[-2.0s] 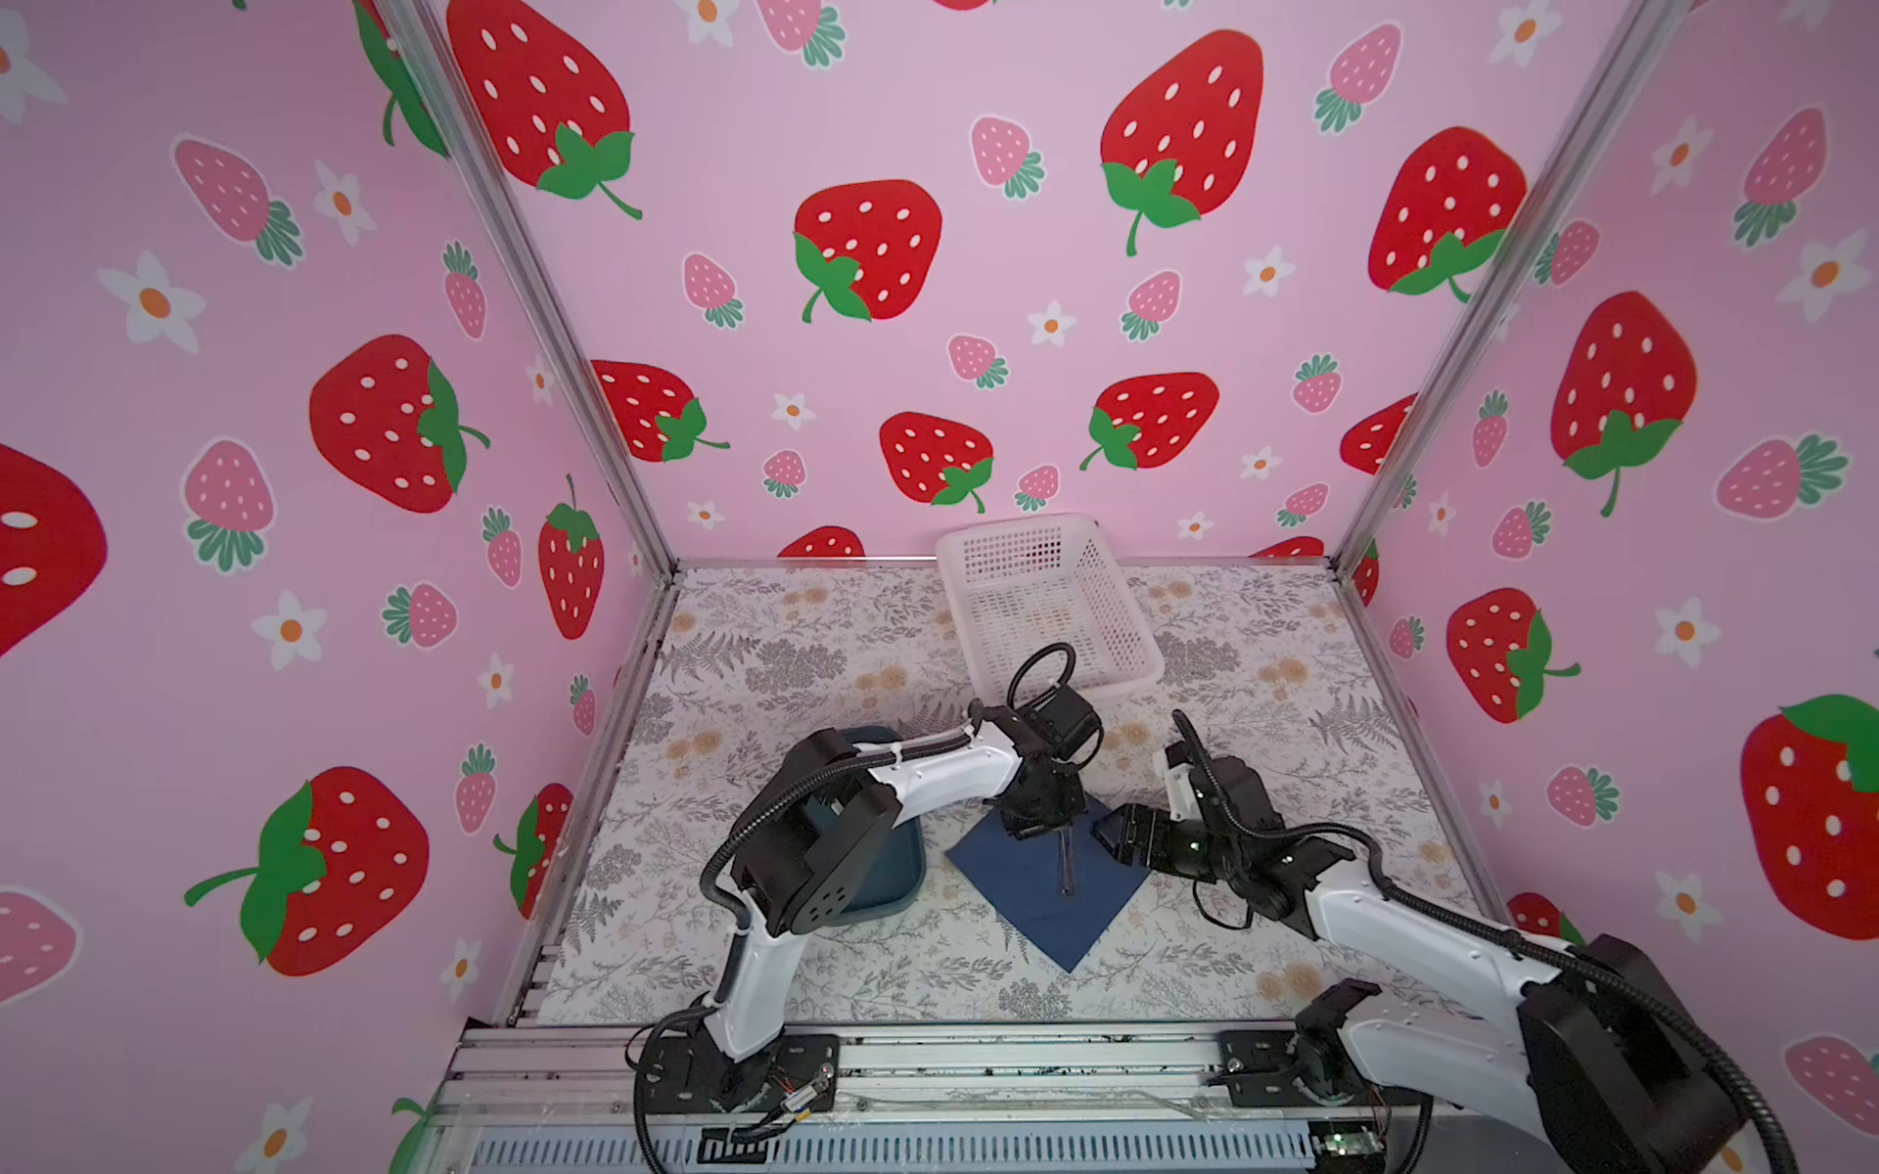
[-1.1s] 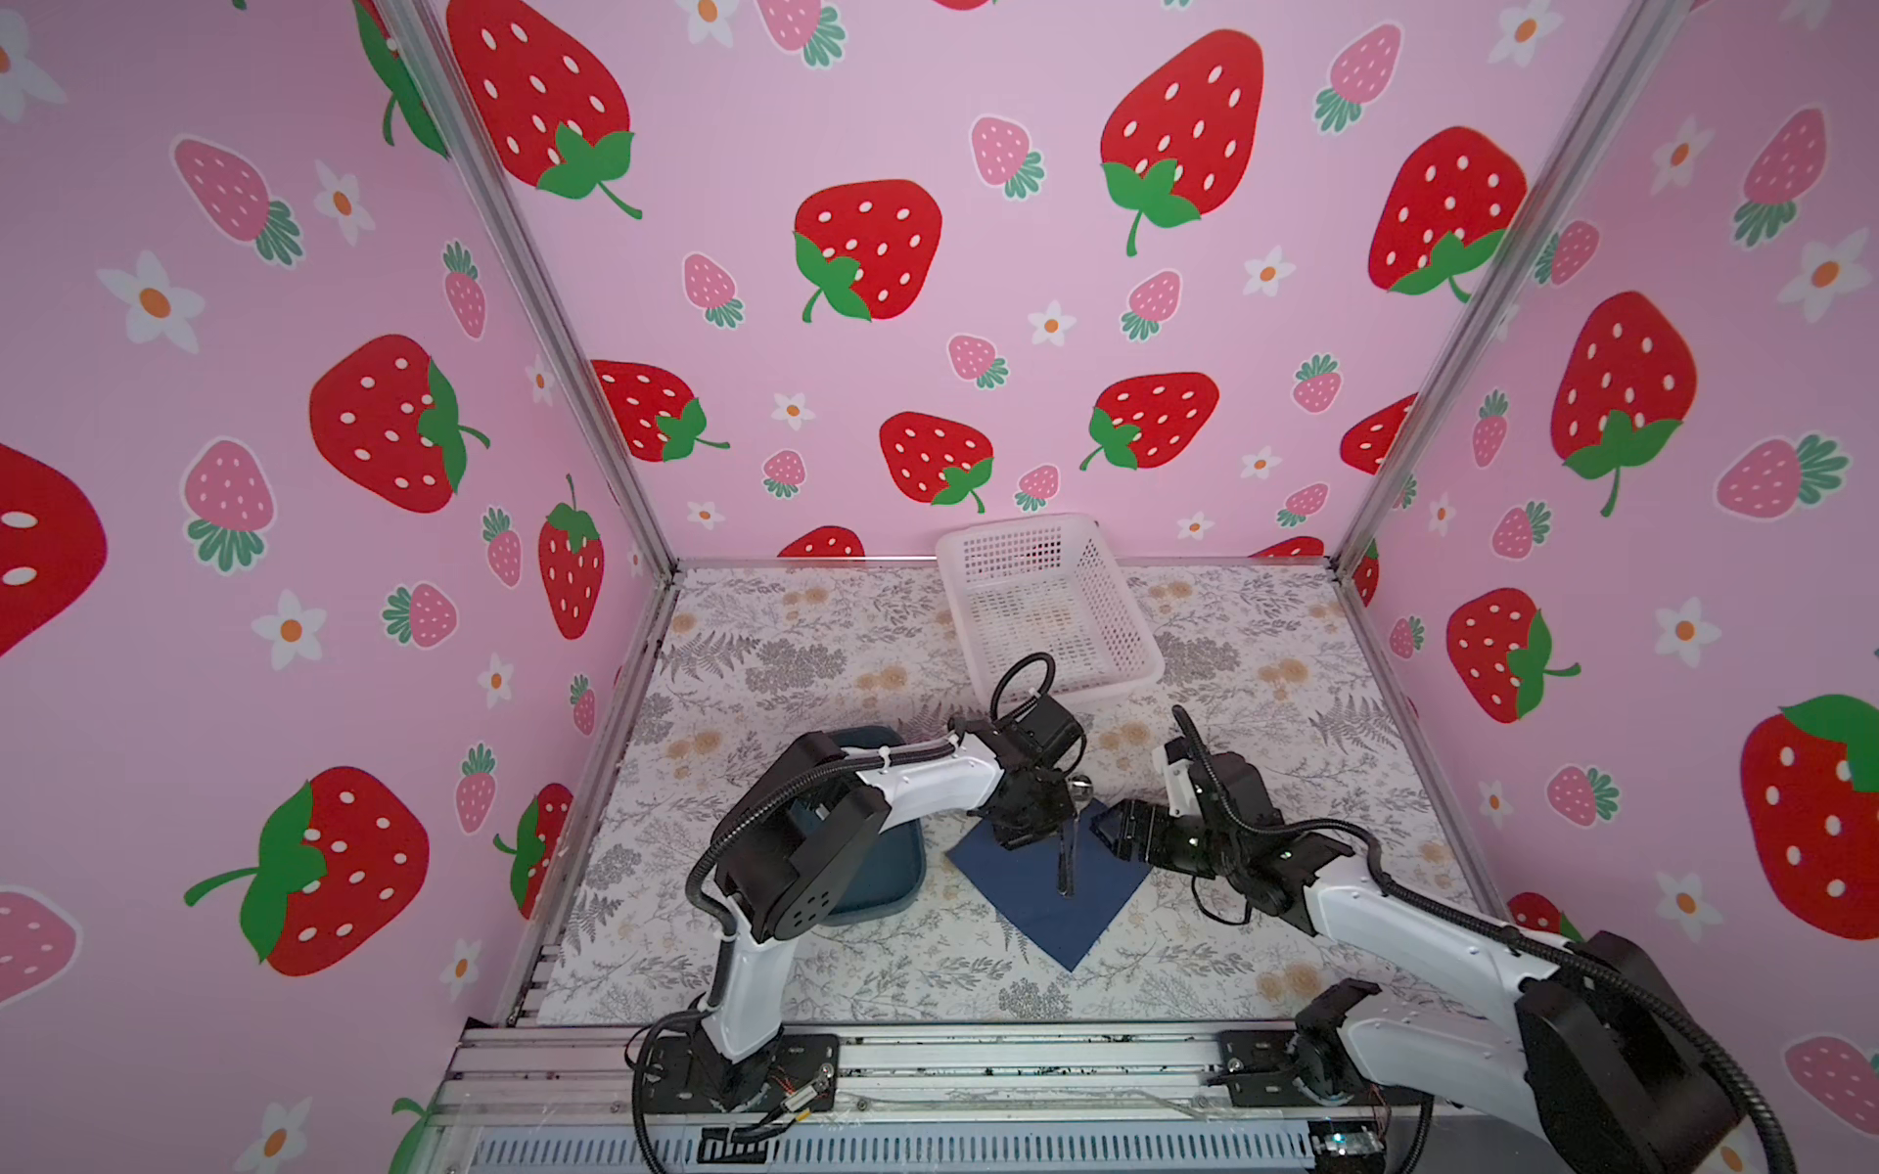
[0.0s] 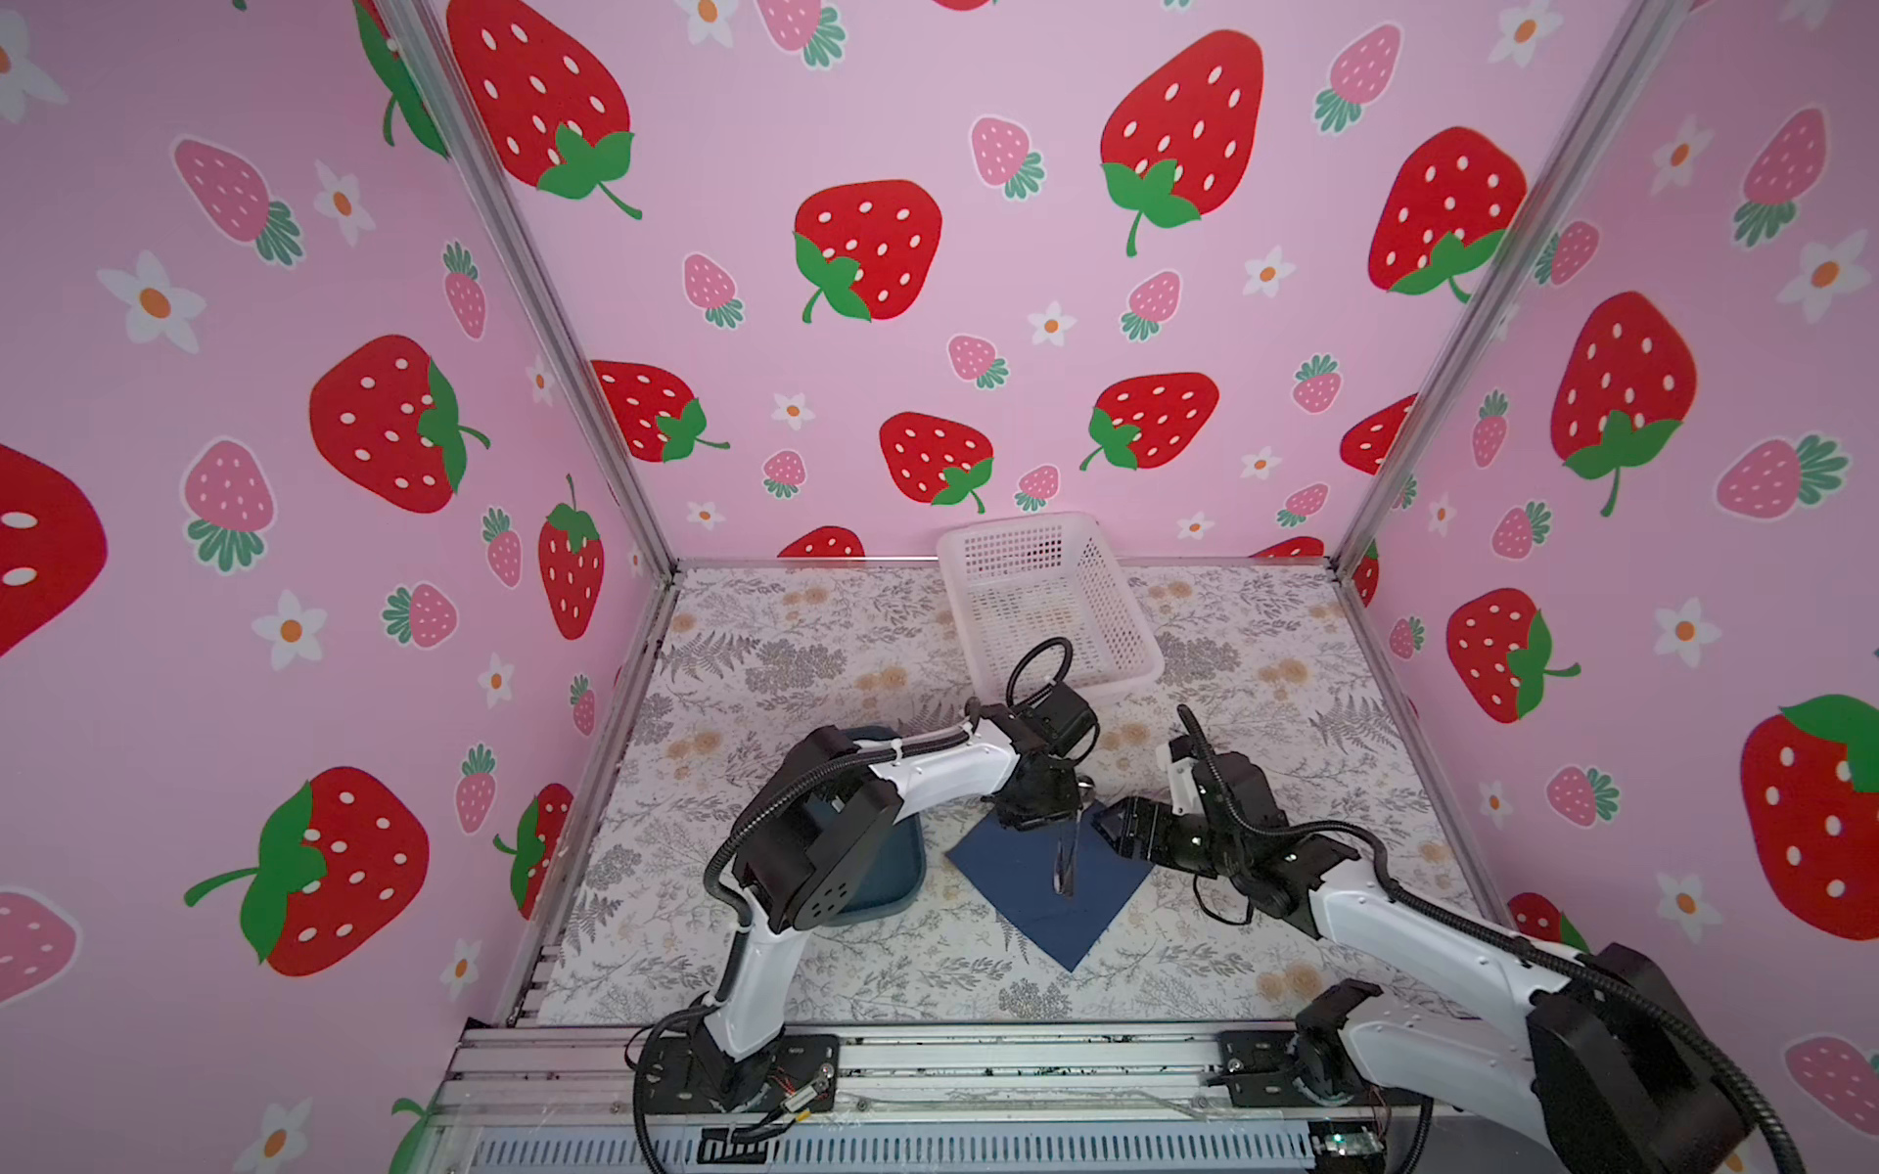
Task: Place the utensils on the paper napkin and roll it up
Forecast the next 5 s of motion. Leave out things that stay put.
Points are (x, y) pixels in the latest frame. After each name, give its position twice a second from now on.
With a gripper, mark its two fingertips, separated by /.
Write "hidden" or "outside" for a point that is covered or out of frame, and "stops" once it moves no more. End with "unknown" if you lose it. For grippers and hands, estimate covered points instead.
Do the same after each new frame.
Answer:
metal fork: (1060, 834) (1060, 834) (1060, 831) (1056, 825) (1051, 819) (1061, 814) (1063, 808) (1063, 802) (1063, 795) (1063, 784) (1066, 769)
robot's left gripper: (1048, 820)/(1065, 816) (1051, 816)/(1069, 815) (1050, 821)/(1065, 821) (1051, 822)/(1053, 822) (1053, 806)/(1055, 806) (1059, 800)/(1060, 799) (1068, 796)/(1069, 795) (1065, 788)/(1066, 787) (1067, 784)/(1075, 780) (1065, 773)/(1073, 768) (1071, 760)/(1078, 756)
robot's right gripper: (1096, 817)/(1138, 833) (1100, 812)/(1143, 830) (1115, 811)/(1157, 831) (1118, 813)/(1161, 834) (1115, 813)/(1156, 833) (1078, 822)/(1095, 830) (1066, 830)/(1076, 835) (1066, 824)/(1068, 825) (1069, 805)/(1070, 805) (1081, 798)/(1082, 798) (1087, 790)/(1088, 790)

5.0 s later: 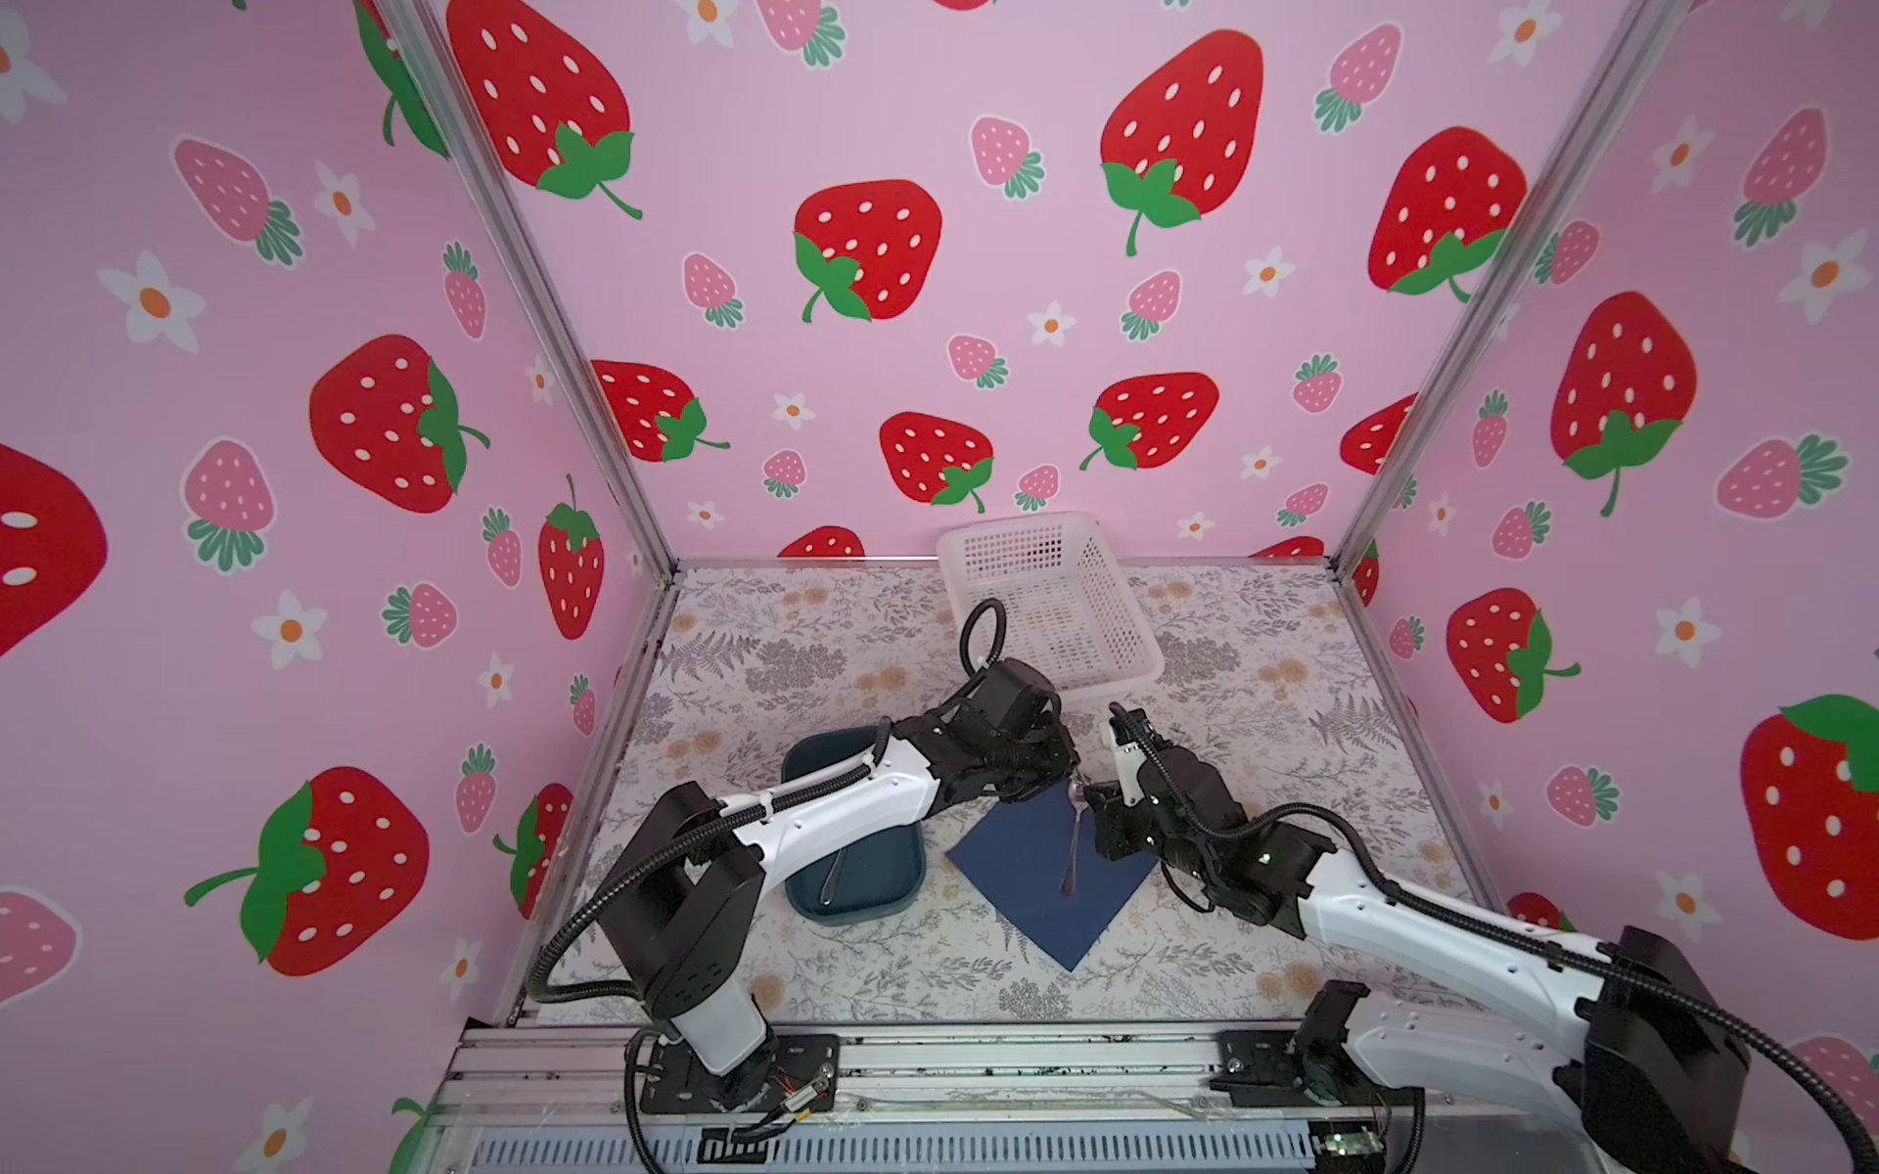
metal fork: (1066, 769) (1064, 774) (1063, 780) (1063, 783) (1063, 781) (1063, 779) (1058, 786) (1046, 808) (1038, 825) (1047, 827) (1056, 830)
robot's left gripper: (1071, 760)/(1078, 756) (1072, 763)/(1074, 762) (1060, 781)/(1060, 781) (1080, 759)/(1081, 759) (1080, 758)/(1081, 758) (1083, 757)/(1083, 757) (1085, 761)/(1087, 760) (1062, 766)/(1063, 766) (1047, 812)/(1048, 812) (1063, 820)/(1064, 819) (1056, 821)/(1061, 818)
robot's right gripper: (1087, 790)/(1088, 790) (1082, 796)/(1086, 795) (1067, 805)/(1085, 801) (1057, 817)/(1067, 816) (1065, 808)/(1069, 808) (1065, 806)/(1069, 806) (1065, 808)/(1069, 807) (1079, 800)/(1092, 801) (1092, 825)/(1108, 828) stops

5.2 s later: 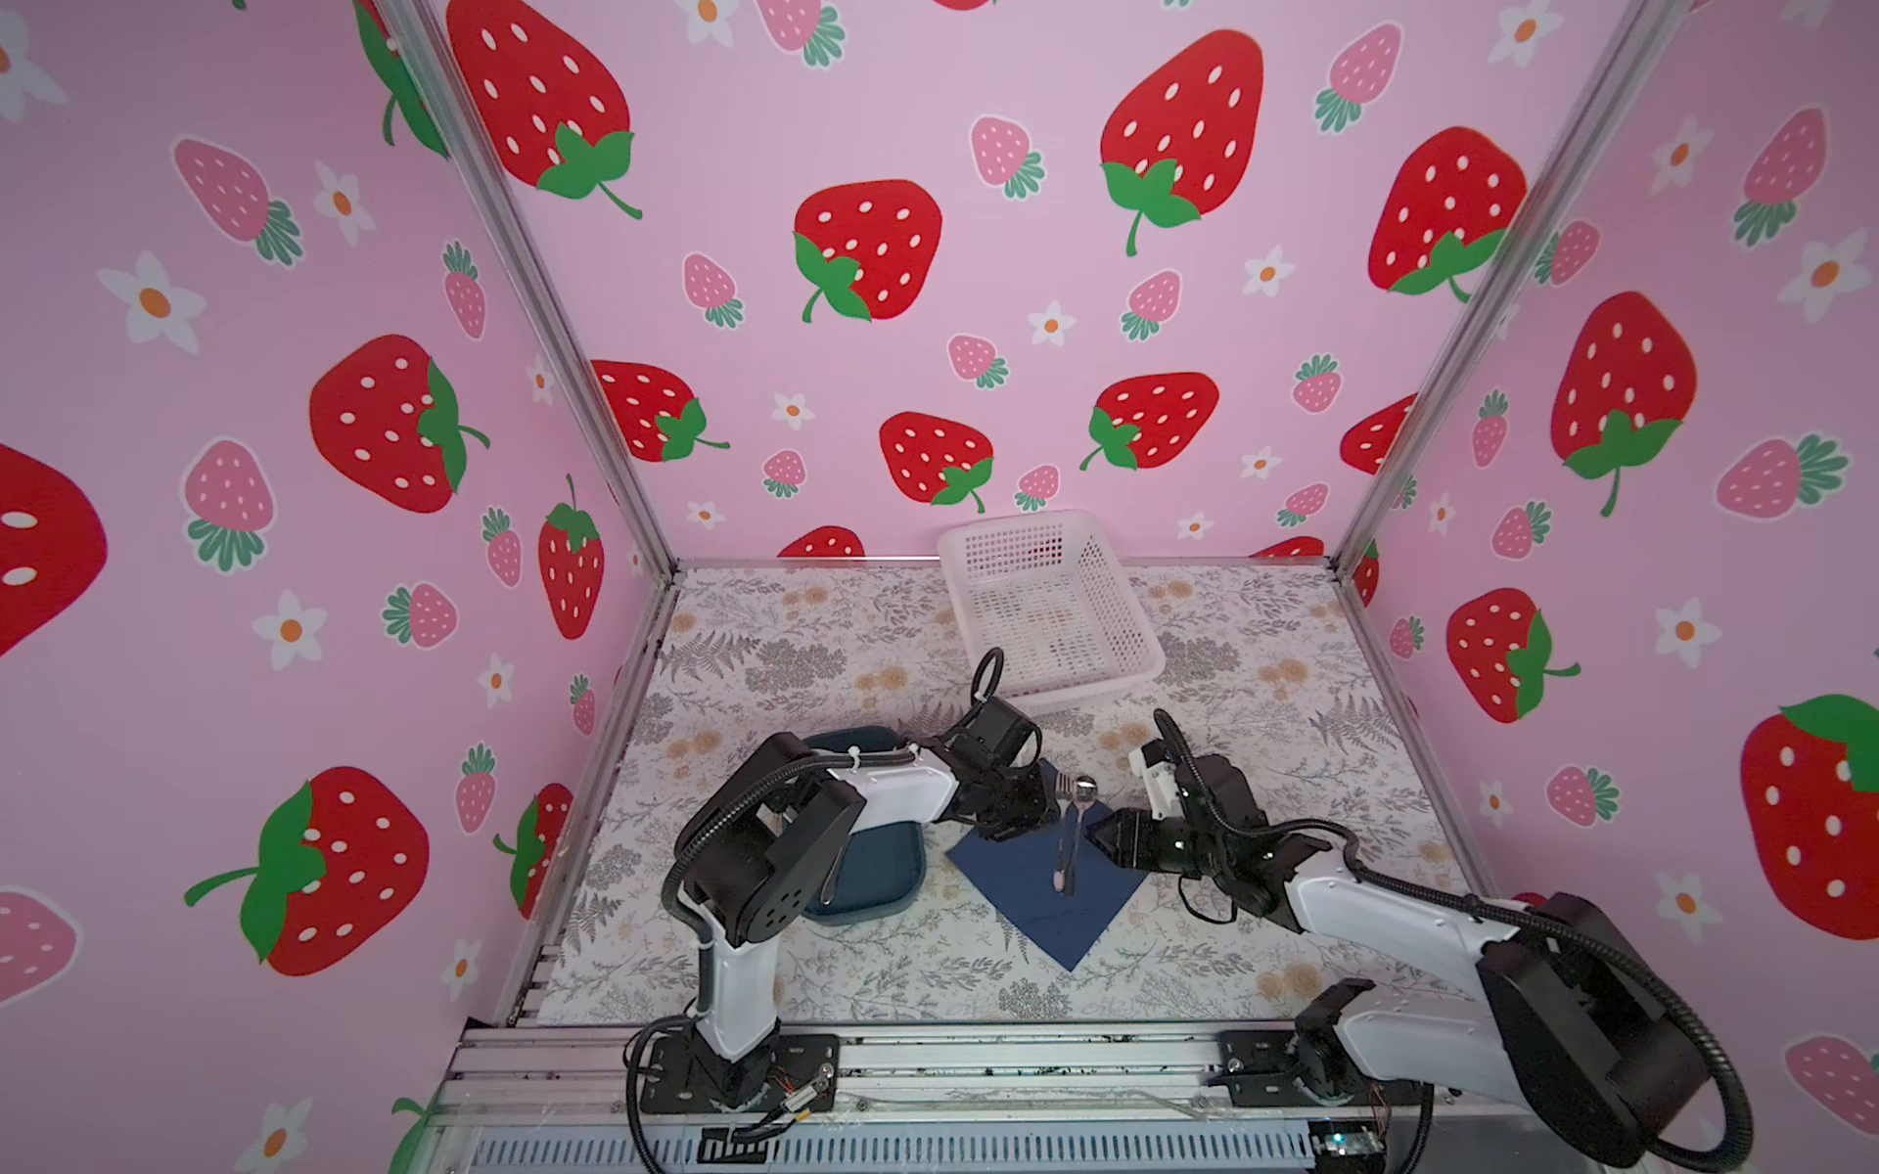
metal fork: (1060, 831) (1060, 834) (1060, 834) (1060, 834) (1058, 832) (1059, 827) (1061, 815) (1061, 794) stops
robot's left gripper: (1052, 821)/(1059, 818) (1064, 806)/(1081, 805) (1054, 820)/(1071, 820) (1059, 822)/(1075, 823) (1061, 822)/(1067, 823) (1059, 815)/(1059, 815) (1065, 801)/(1065, 800) (1075, 771)/(1075, 771) stops
robot's right gripper: (1087, 831)/(1104, 835) (1114, 802)/(1130, 808) (1139, 808)/(1156, 815) (1141, 808)/(1157, 816) (1141, 808)/(1158, 816) (1142, 816)/(1159, 824) (1102, 810)/(1114, 814) (1063, 814)/(1068, 816) (1066, 800)/(1067, 800) (1076, 791)/(1077, 791) (1078, 790)/(1086, 787)

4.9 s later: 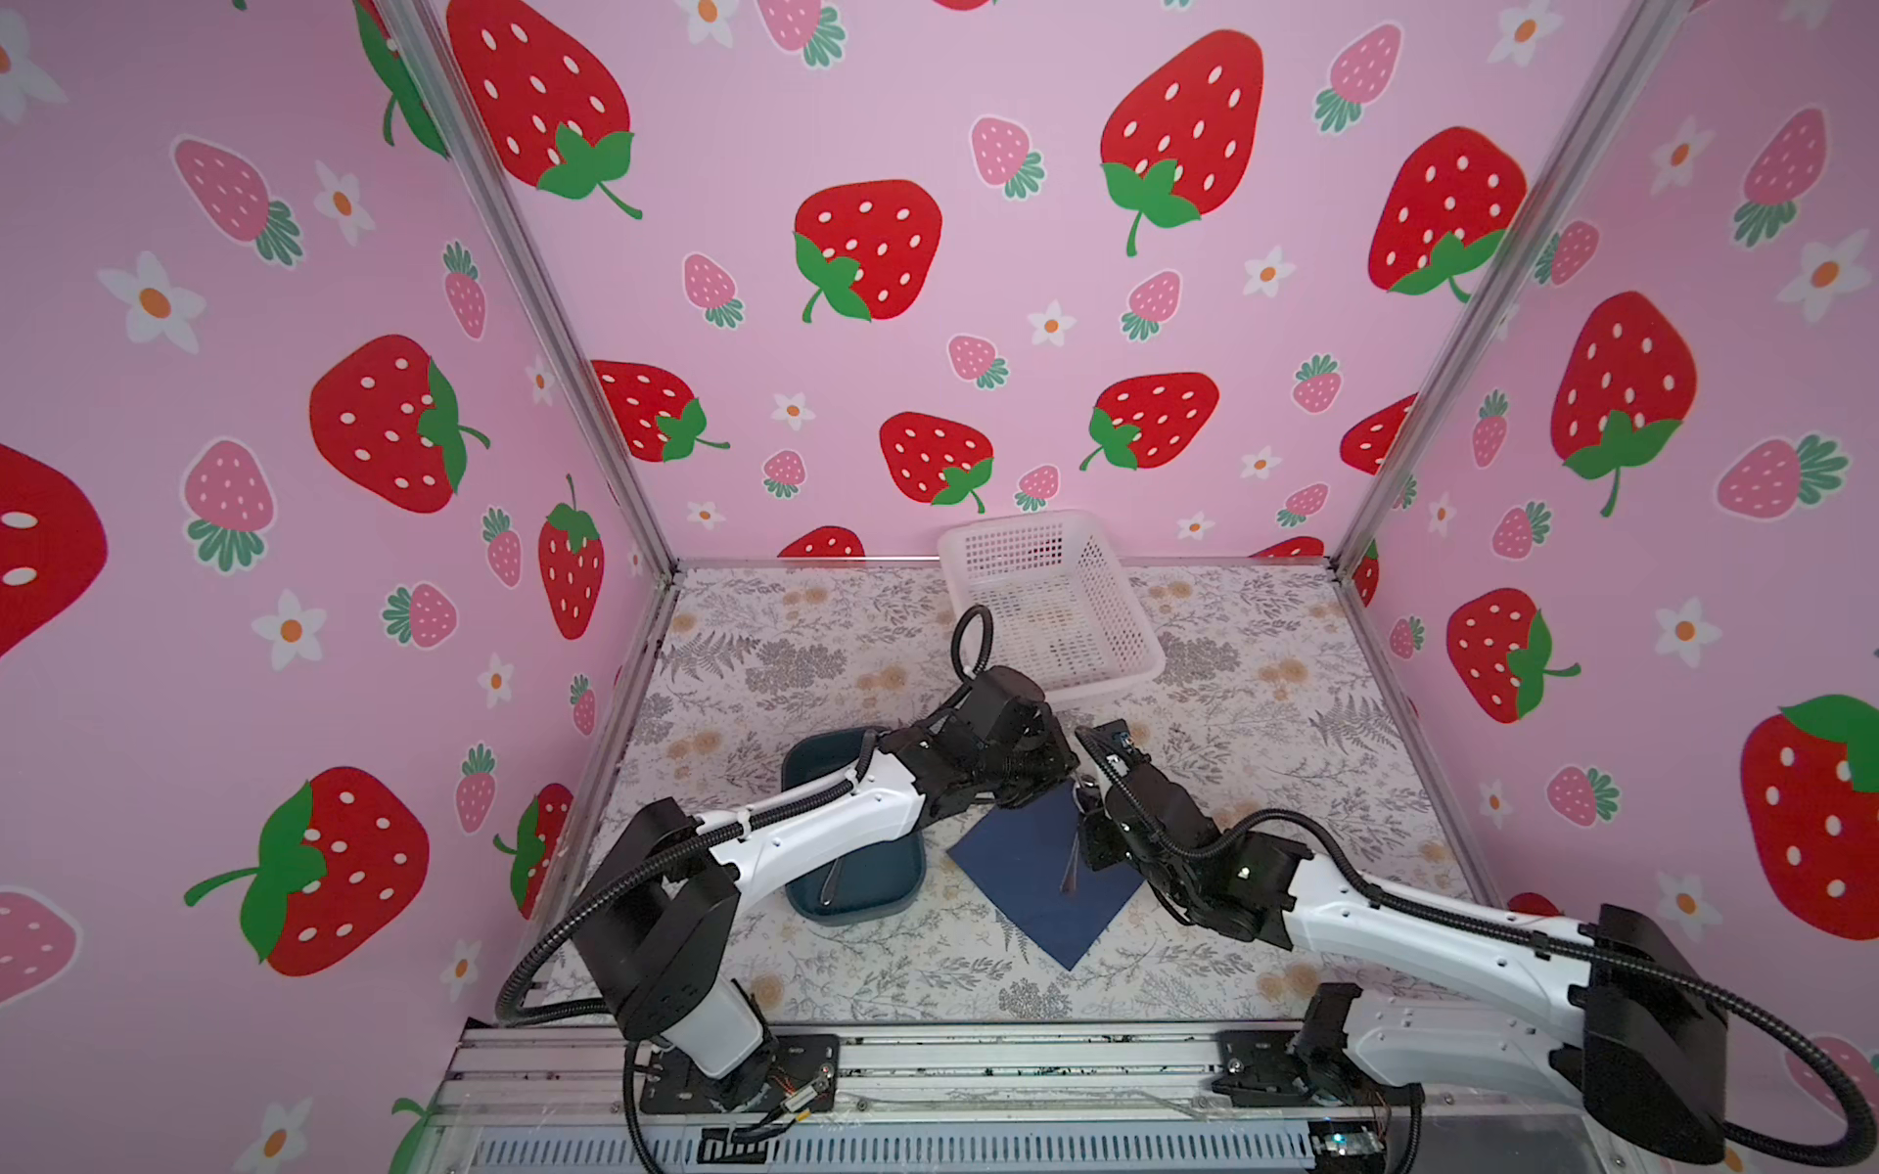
metal fork: (1066, 781) (1058, 773) (1057, 765) (1057, 757) (1057, 751) (1060, 751) (1036, 819) (1056, 829) stops
robot's left gripper: (1073, 759)/(1074, 758) (1053, 754)/(1053, 753) (1068, 754)/(1068, 753) (1069, 753)/(1069, 753) (1067, 748)/(1071, 746) (1064, 743)/(1064, 743) (1044, 803)/(1044, 803) (1064, 818)/(1065, 818) stops
robot's right gripper: (1081, 790)/(1085, 789) (1080, 786)/(1100, 782) (1053, 803)/(1062, 799) (1055, 800)/(1058, 799) (1056, 798)/(1059, 797) (1056, 797)/(1060, 797) (1096, 821)/(1107, 824) stops

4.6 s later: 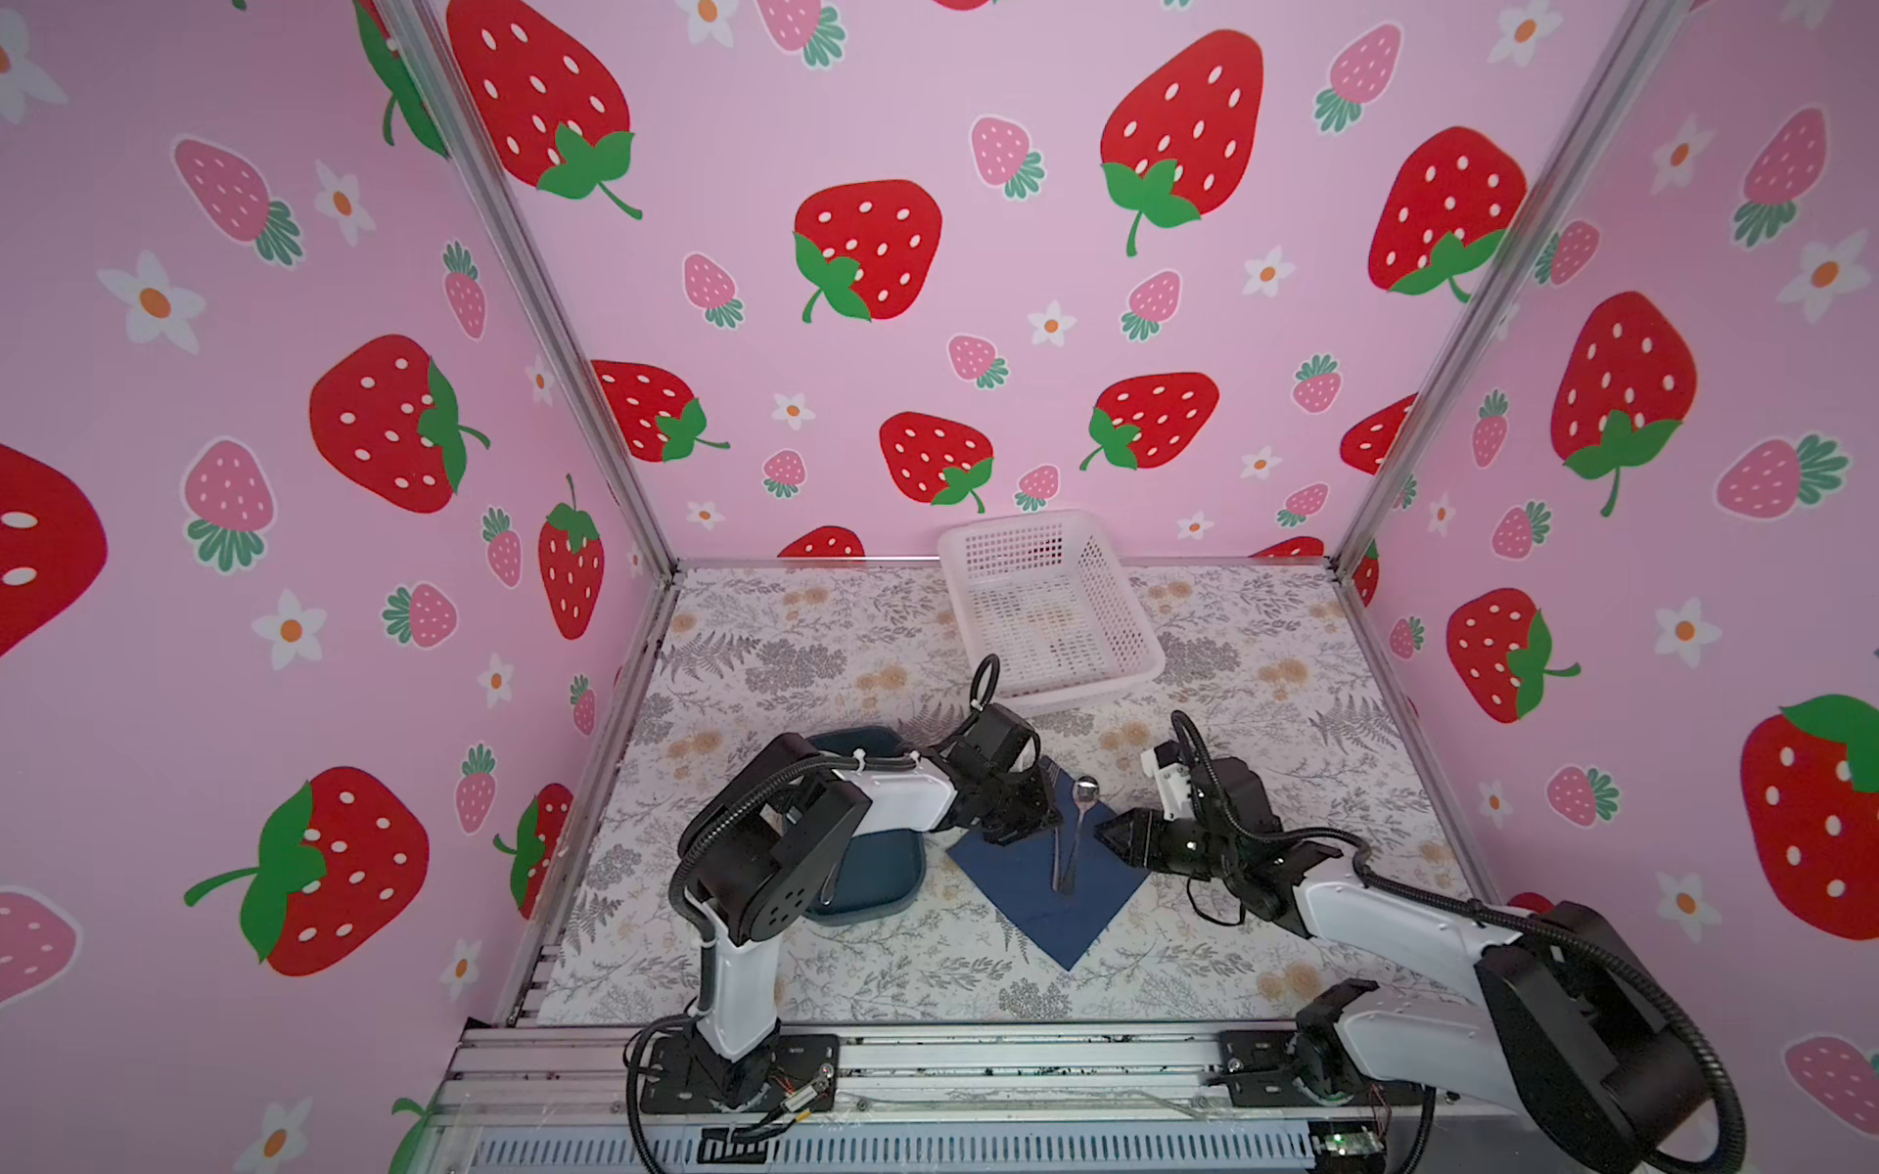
robot's left gripper: (1059, 821)/(1063, 819) (1054, 823)/(1062, 820) (1035, 825)/(1049, 819) (1022, 842)/(1027, 840) (1021, 844)/(1026, 841) (1019, 844)/(1025, 842) (1002, 833)/(1007, 831) stops
robot's right gripper: (1096, 830)/(1109, 834) (1095, 827)/(1108, 832) (1087, 820)/(1100, 825) (1072, 814)/(1086, 819) (1063, 816)/(1076, 821) (1056, 812)/(1069, 815) (1040, 799)/(1055, 800) (1042, 813)/(1056, 812) stops

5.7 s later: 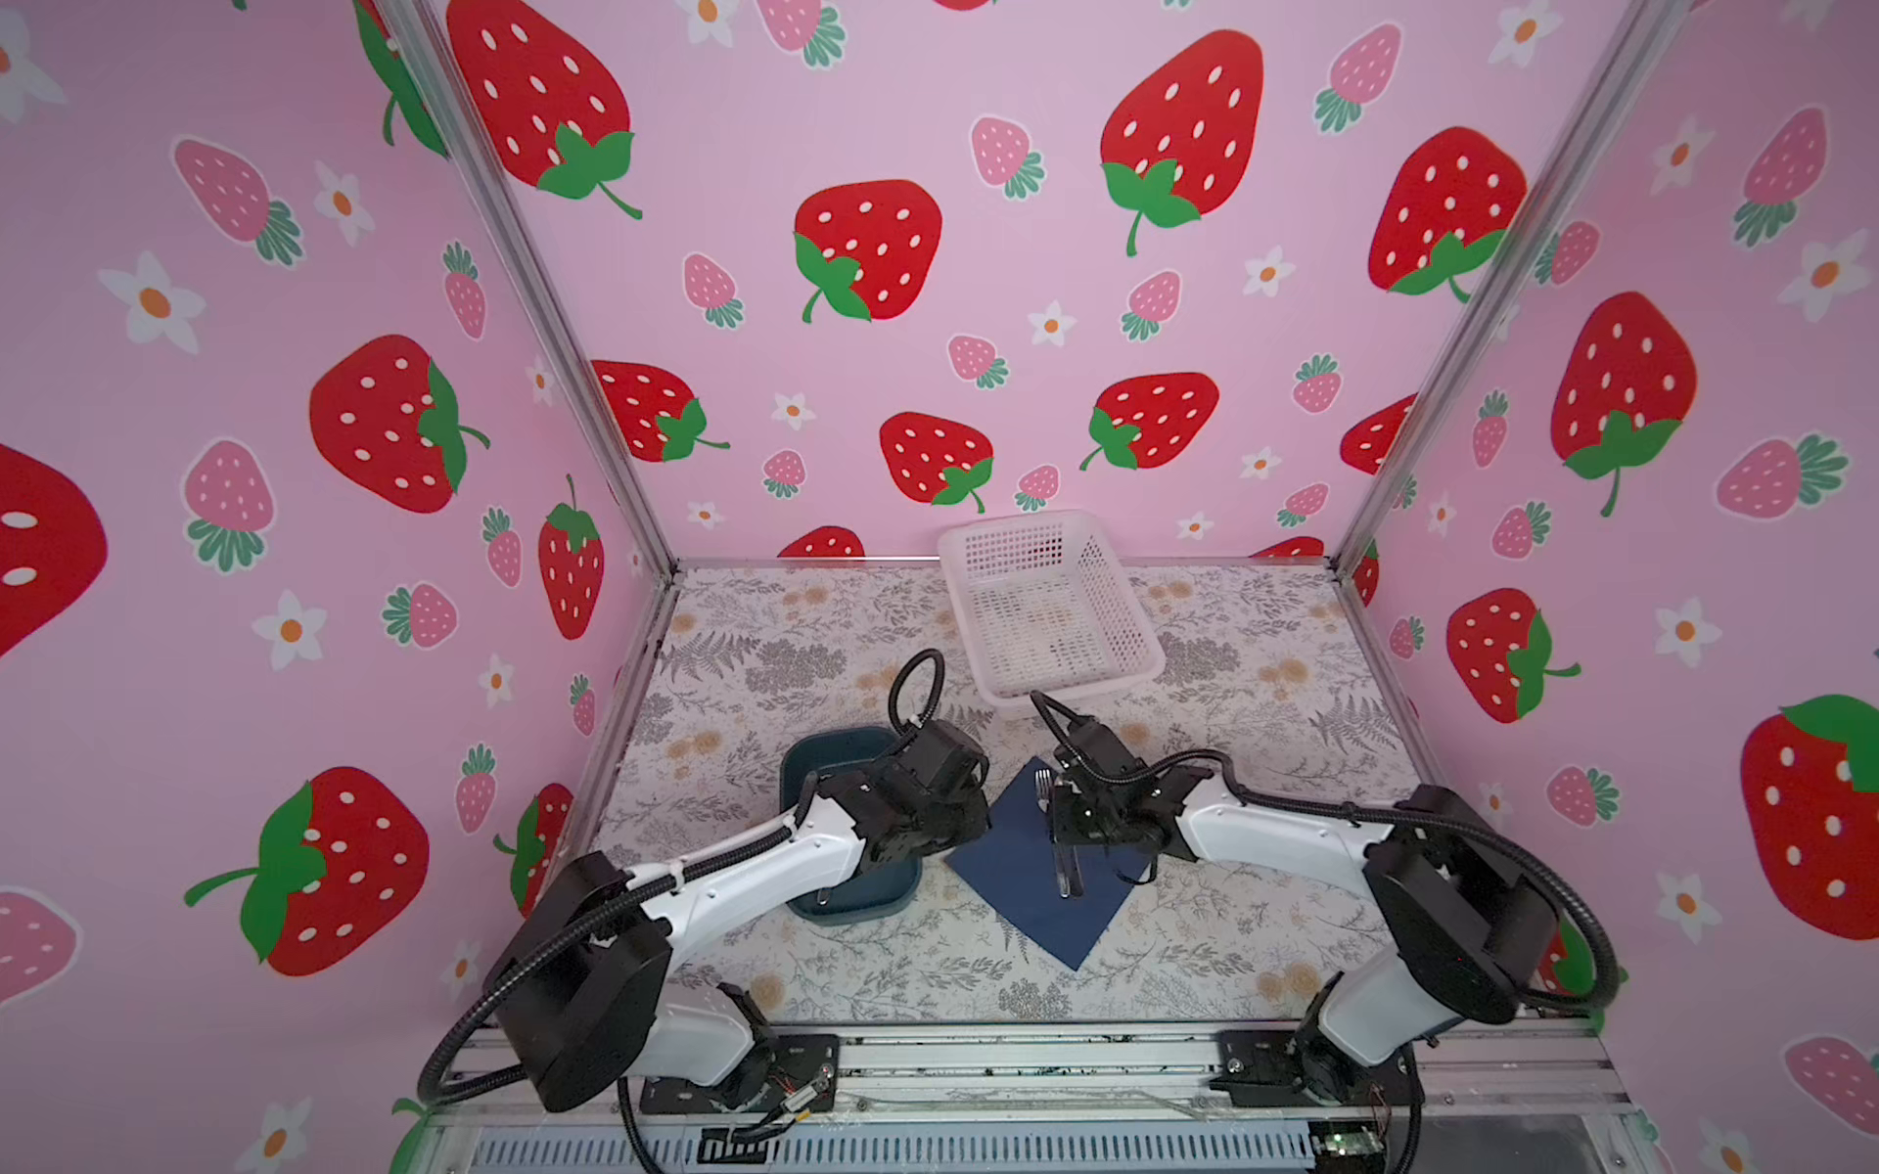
metal knife: (843, 845) (843, 845) (843, 845) (844, 847) (845, 848) (846, 848) (847, 846) (849, 838) (865, 828) (923, 833) (975, 845)
robot's left gripper: (968, 813)/(977, 810) (840, 812)/(870, 798) (831, 844)/(863, 834) (830, 852)/(855, 845) (846, 846)/(851, 844) (840, 851)/(853, 848) (847, 853)/(854, 851) (849, 850)/(854, 848) (856, 827)/(862, 825) (927, 830)/(933, 829) (1001, 843)/(1007, 841)
robot's right gripper: (1048, 813)/(1063, 814) (1045, 759)/(1077, 759) (1027, 775)/(1059, 773) (1024, 782)/(1055, 781) (1024, 782)/(1056, 781) (1022, 783)/(1055, 782) (1005, 797)/(1036, 794) (1009, 789)/(1040, 786) (1011, 784)/(1042, 782) (1036, 782)/(1068, 783) (1068, 792)/(1100, 799)

